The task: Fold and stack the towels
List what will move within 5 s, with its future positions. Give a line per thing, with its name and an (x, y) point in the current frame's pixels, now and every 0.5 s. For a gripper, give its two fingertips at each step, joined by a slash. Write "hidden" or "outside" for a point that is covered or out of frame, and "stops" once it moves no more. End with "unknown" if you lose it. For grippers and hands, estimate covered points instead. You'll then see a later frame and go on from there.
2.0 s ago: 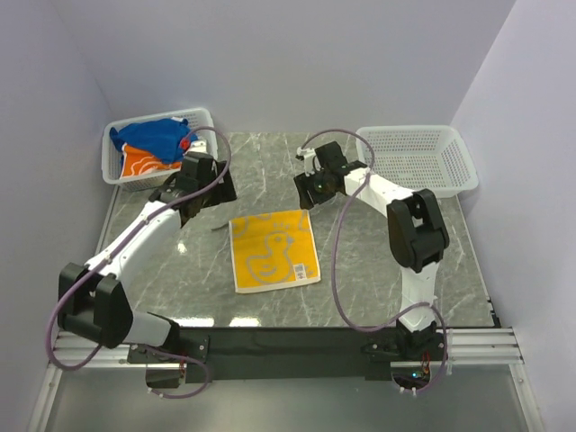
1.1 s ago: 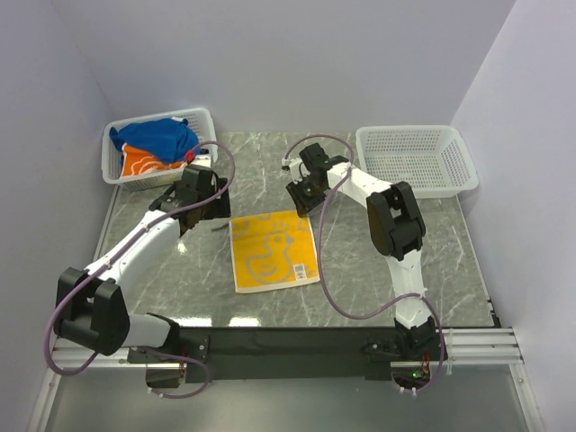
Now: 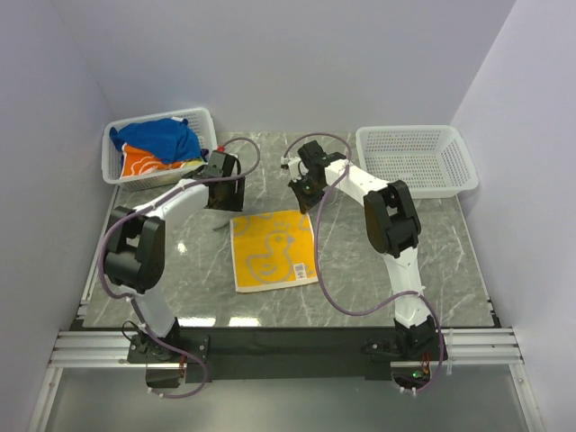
yellow duck towel: (274, 251) (274, 251) (274, 251) (273, 250) (271, 249) (271, 249) (271, 244) (273, 241) (277, 239) stops
robot's left gripper: (217, 207)/(238, 209) (226, 212)/(240, 214) (228, 217)/(239, 220) (228, 219)/(236, 220) (230, 218)/(232, 218) (231, 217)/(231, 217) (232, 207)/(232, 207) (229, 207)/(232, 208) (225, 188)/(242, 195) (241, 211)/(252, 214) (238, 238)/(248, 235)
robot's right gripper: (302, 213)/(302, 213) (303, 213)/(303, 213) (303, 213)/(303, 213) (303, 213)/(303, 213) (304, 213)/(304, 213) (304, 213)/(304, 213) (307, 209)/(307, 209) (312, 209)/(312, 209) (316, 208)/(316, 208) stops

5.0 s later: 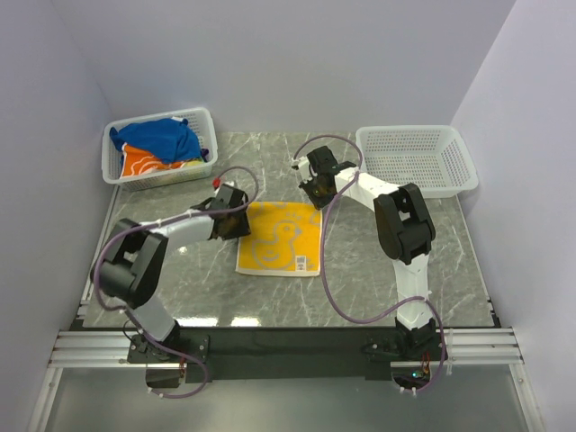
robot's left gripper: (238, 235)/(249, 233) (236, 227)/(255, 224) (235, 192)/(253, 200) (242, 200)/(255, 208) (244, 200)/(254, 206) (246, 197)/(252, 200) (251, 197)/(251, 197) (249, 199)/(249, 199) (243, 204)/(243, 204) (241, 205)/(241, 205) (242, 224)/(242, 224)
robot's right gripper: (317, 207)/(317, 207) (317, 207)/(317, 207) (317, 207)/(317, 207) (317, 207)/(317, 207) (316, 207)/(316, 207) (316, 207)/(316, 207) (317, 207)/(317, 207) (317, 205)/(317, 205) (316, 202)/(316, 202) (317, 209)/(317, 209) (319, 224)/(319, 224)

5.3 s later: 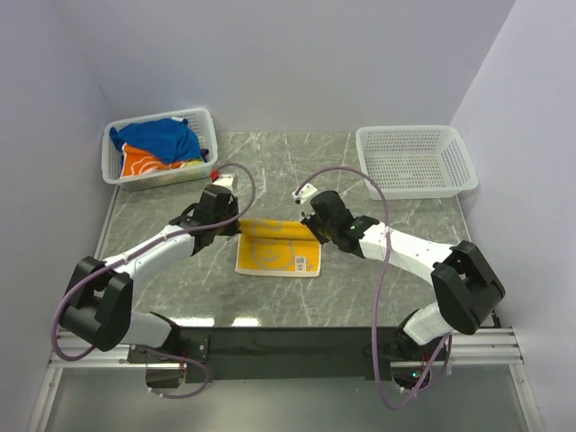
robot's left gripper: (238, 224)/(238, 224) (235, 239)/(235, 239) (236, 256)/(236, 256) (236, 259)/(236, 259) (234, 257)/(234, 257) (233, 259)/(233, 259) (218, 264)/(240, 257) (238, 257)/(254, 253) (243, 273)/(249, 271) stops
robot's right gripper: (317, 228)/(317, 228) (317, 244)/(317, 244) (317, 254)/(317, 254) (317, 258)/(317, 258) (316, 257)/(316, 257) (316, 260)/(316, 260) (313, 264)/(324, 257) (302, 254)/(310, 251) (301, 275)/(308, 274) (293, 261)/(300, 260) (295, 280)/(301, 280)

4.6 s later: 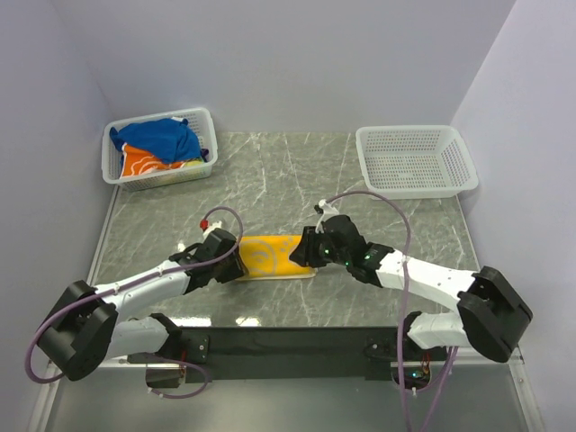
yellow duck towel: (275, 257) (273, 257) (272, 258) (271, 258) (270, 258) (266, 258) (261, 258) (262, 258) (263, 257) stops
robot's left gripper: (240, 273)/(247, 271) (239, 273)/(245, 271) (236, 274)/(242, 272) (235, 273)/(240, 271) (235, 273)/(240, 270) (229, 272)/(237, 267) (230, 247)/(259, 241) (294, 267)/(314, 274) (296, 275)/(304, 279) (299, 278)/(299, 278) (305, 272)/(305, 272)
robot's right gripper: (290, 257)/(296, 256) (298, 281)/(304, 281) (289, 261)/(295, 261) (301, 272)/(305, 274) (293, 240)/(297, 241) (300, 240)/(304, 243) (320, 223)/(341, 228) (343, 246)/(369, 253) (345, 248)/(370, 255) (329, 249)/(349, 258) (298, 246)/(310, 260)

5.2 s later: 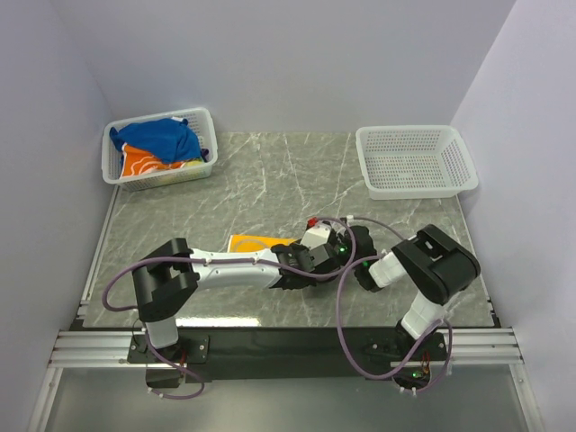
yellow duck towel: (269, 257) (269, 257) (283, 229) (318, 183) (365, 157) (376, 156) (387, 160) (397, 168) (401, 169) (406, 169) (407, 169)
robot's left gripper: (305, 271)/(305, 271) (302, 271)/(311, 274) (281, 252)/(312, 257) (211, 218)/(241, 211) (193, 218)/(223, 212) (192, 223)/(222, 216) (193, 225)/(222, 219) (193, 226)/(223, 220) (193, 226)/(223, 220) (193, 224)/(222, 217) (175, 188)/(204, 174)
robot's right gripper: (290, 246)/(300, 262) (296, 262)/(296, 262) (307, 227)/(307, 227) (338, 169)/(338, 169) (386, 153)/(386, 153) (404, 151)/(404, 151) (413, 155)/(413, 155) (419, 157)/(419, 157) (421, 162)/(424, 161) (432, 155)/(455, 155) (410, 145)/(439, 157)

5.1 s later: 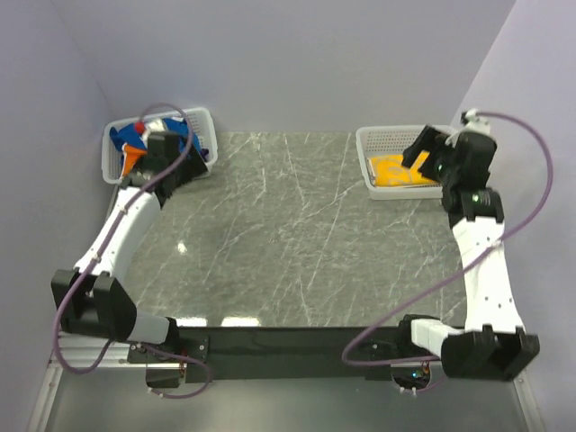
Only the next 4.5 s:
blue towel: (157, 139) (157, 139) (157, 136) (159, 125) (181, 94) (256, 196) (303, 260) stops
robot's left gripper: (172, 182)/(200, 167) (158, 159)/(175, 140) (165, 152)/(168, 148) (157, 114)/(157, 114) (191, 44)/(191, 44) (251, 126)/(256, 125) (219, 264)/(240, 255) (260, 222)/(282, 218) (288, 192)/(301, 192) (289, 199)/(301, 199)
robot's right gripper: (405, 151)/(434, 162) (354, 188)/(378, 190) (344, 196)/(368, 195) (345, 196)/(369, 195) (347, 195)/(372, 194) (353, 200)/(378, 198) (344, 246)/(364, 244) (342, 259)/(361, 260) (339, 258)/(357, 259) (334, 261)/(353, 261)

